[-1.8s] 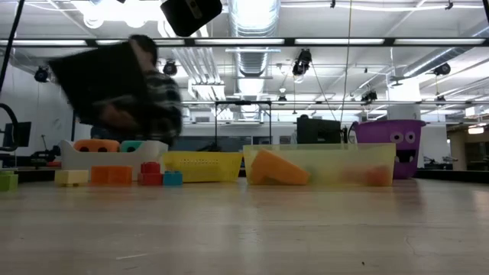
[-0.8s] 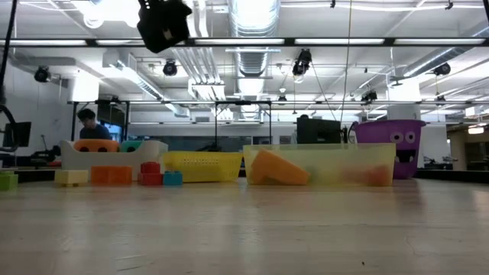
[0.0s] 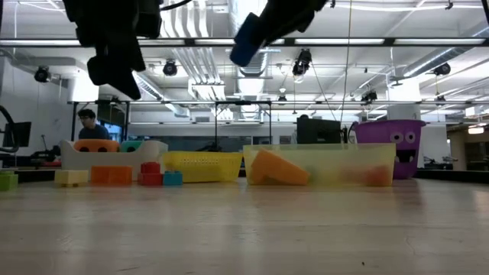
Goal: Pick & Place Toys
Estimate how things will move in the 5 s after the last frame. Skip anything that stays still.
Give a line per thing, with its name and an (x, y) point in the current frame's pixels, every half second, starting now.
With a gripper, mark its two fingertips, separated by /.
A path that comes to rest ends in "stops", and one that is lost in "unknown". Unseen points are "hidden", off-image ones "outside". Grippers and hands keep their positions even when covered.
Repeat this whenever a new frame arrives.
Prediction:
blue toy block: (247, 40) (273, 78) (298, 115) (309, 133) (311, 139) (317, 152) (317, 156) (318, 160) (320, 164) stops
robot's left gripper: (138, 97)/(141, 70) (116, 111)/(126, 91) (110, 116)/(124, 102) stops
robot's right gripper: (254, 42)/(255, 47) (283, 97)/(285, 97) (309, 140)/(311, 138) (310, 150)/(312, 149) (317, 160)/(319, 159) (323, 164)/(325, 164) (319, 162)/(322, 161) (311, 155)/(316, 155) (298, 141)/(303, 142) (292, 124)/(298, 126) (291, 114)/(295, 116)

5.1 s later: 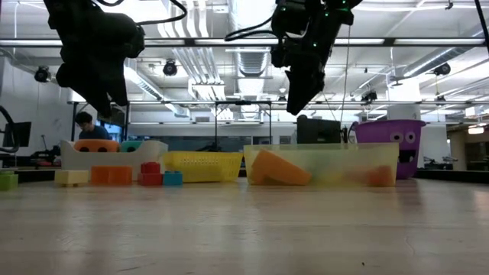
robot's right gripper: (289, 111)/(294, 114) (293, 115)/(295, 117) (289, 113)/(293, 116) (285, 112)/(291, 115) (284, 111)/(290, 115) (281, 110)/(288, 114) (281, 110)/(288, 114) (280, 110)/(288, 114) (280, 110)/(287, 114) (279, 109)/(286, 113) (269, 104)/(277, 109)

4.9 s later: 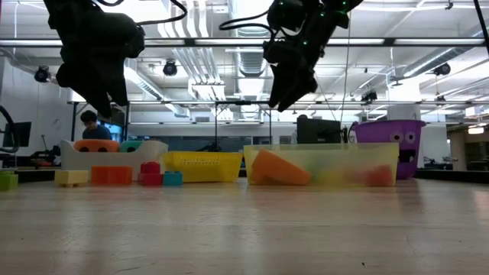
yellow toy block: (72, 178) (72, 178) (72, 178) (72, 178) (72, 178) (83, 168) (143, 79) hidden hidden hidden hidden
robot's left gripper: (110, 116)/(124, 104) (128, 110)/(144, 98) (90, 133)/(104, 123) (53, 166)/(72, 169) (63, 184)/(81, 186) (69, 184)/(76, 185) (146, 114)/(151, 106) outside outside outside outside
robot's right gripper: (272, 105)/(280, 110) (264, 100)/(271, 106) (266, 105)/(270, 111) (262, 100)/(265, 105) (262, 100)/(265, 104) (262, 98)/(264, 103) (249, 45)/(246, 46) outside outside outside outside

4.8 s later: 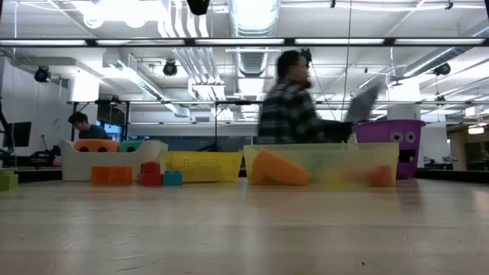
yellow toy block: hidden hidden hidden hidden (322, 145) (324, 155) (326, 175) stops
robot's left gripper: outside outside (198, 23)/outside (108, 102)/(125, 80) (69, 119)/(86, 112) (55, 130)/(65, 128) (19, 149)/(21, 147) (6, 153)/(16, 152) outside outside outside
robot's right gripper: outside outside outside (277, 87)/(280, 90) (314, 148)/(316, 149) (325, 165)/(324, 165) (326, 170)/(323, 170) (328, 178)/(324, 177) (330, 178)/(325, 178) (331, 177)/(326, 178) (337, 179)/(328, 181)

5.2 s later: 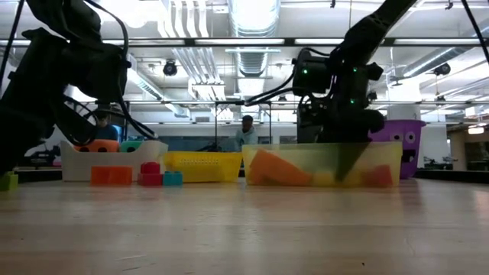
lime green toy block: (6, 181) (13, 174) (19, 167) (26, 160) (175, 36) hidden hidden hidden hidden hidden (302, 53)
robot's left gripper: outside outside outside (15, 167)/(12, 168) (179, 50)/(179, 33) outside outside outside outside outside (172, 83)/(184, 59)
robot's right gripper: (338, 180)/(328, 182) (332, 175)/(322, 176) (328, 167)/(319, 170) (316, 129)/(306, 133) (268, 57)/(266, 52) outside outside outside outside outside (295, 63)/(298, 67)

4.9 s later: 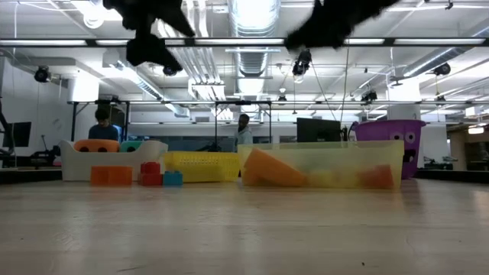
lime green toy block: (298, 41) (318, 100) (332, 149) (328, 159) (329, 162) (330, 164) (331, 164) stops
robot's left gripper: (182, 70)/(193, 37) (163, 99)/(178, 82) (163, 99)/(179, 83) (162, 100)/(177, 84) (161, 101)/(176, 85) (161, 100)/(176, 85) (161, 101)/(175, 85) (147, 113)/(163, 102) (126, 132)/(129, 130) (120, 152)/(106, 162) (131, 157)/(107, 168)
robot's right gripper: (283, 41)/(285, 45) (323, 112)/(327, 116) (328, 159)/(331, 160) (318, 174)/(320, 174) (321, 181)/(322, 181) (321, 182)/(323, 180) (321, 181)/(323, 180) (320, 158)/(322, 160) (321, 141)/(322, 142) (325, 137)/(324, 137) (330, 137)/(327, 137)

